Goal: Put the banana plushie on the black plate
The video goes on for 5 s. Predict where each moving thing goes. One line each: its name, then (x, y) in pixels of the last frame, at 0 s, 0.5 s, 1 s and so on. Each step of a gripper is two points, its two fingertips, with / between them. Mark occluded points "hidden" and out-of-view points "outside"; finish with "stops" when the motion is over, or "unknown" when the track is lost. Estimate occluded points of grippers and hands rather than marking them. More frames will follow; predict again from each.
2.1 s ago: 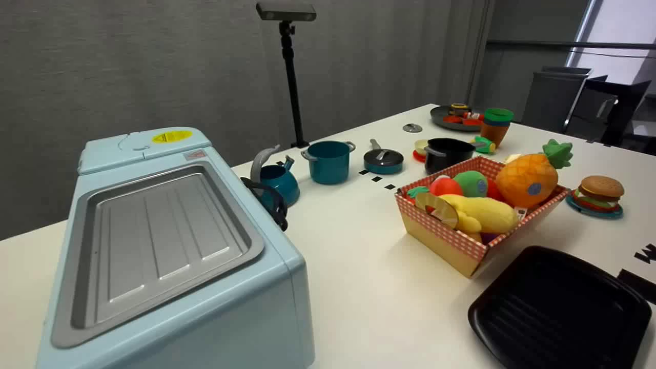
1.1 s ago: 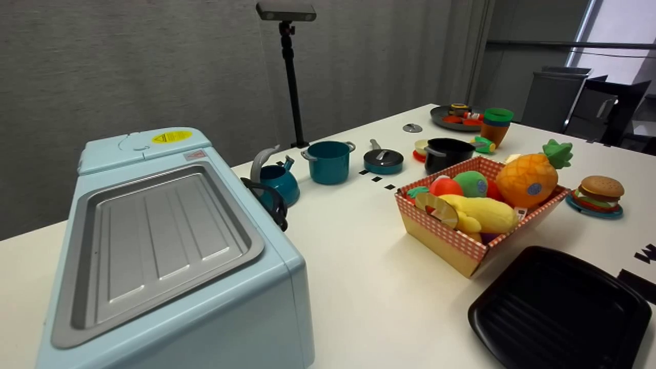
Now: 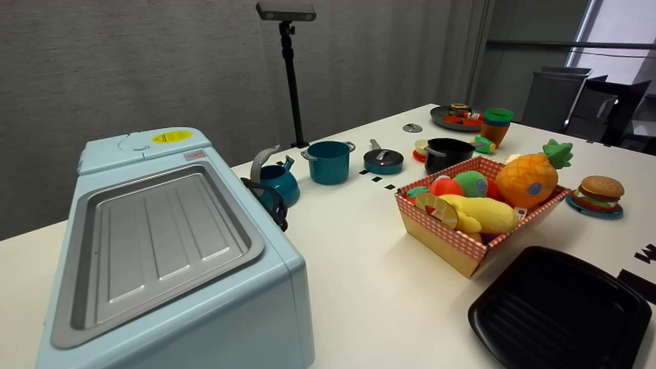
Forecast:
yellow banana plushie: (476, 214) (476, 214) (476, 214) (476, 214) (476, 214) (476, 214) (476, 214) (476, 215) (480, 194) (486, 163) (509, 150)
gripper: outside outside outside (618, 50)/(607, 46) (542, 102)/(522, 102) (511, 142)/(488, 146) (497, 179)/(471, 184) (483, 210)/(457, 216) (478, 218)/(466, 220) (473, 184)/(469, 184) (495, 126)/(490, 126)

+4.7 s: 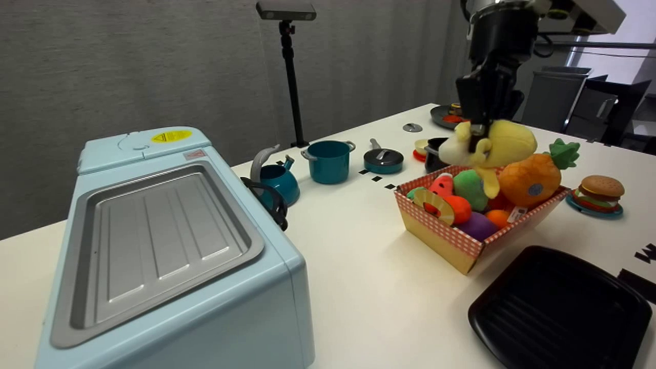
yellow banana plushie: (489, 149) (527, 151) (566, 161) (601, 209) (609, 233) (597, 257) (586, 281) (576, 300) stops
gripper: (483, 155)/(479, 155) (509, 117)/(504, 116) (557, 170)/(552, 170) (592, 216)/(587, 217) (608, 235)/(591, 238) (619, 224)/(581, 230) (613, 210)/(577, 219) (616, 170)/(584, 188) (619, 133)/(587, 154) (625, 118)/(594, 137) (629, 117)/(599, 136)

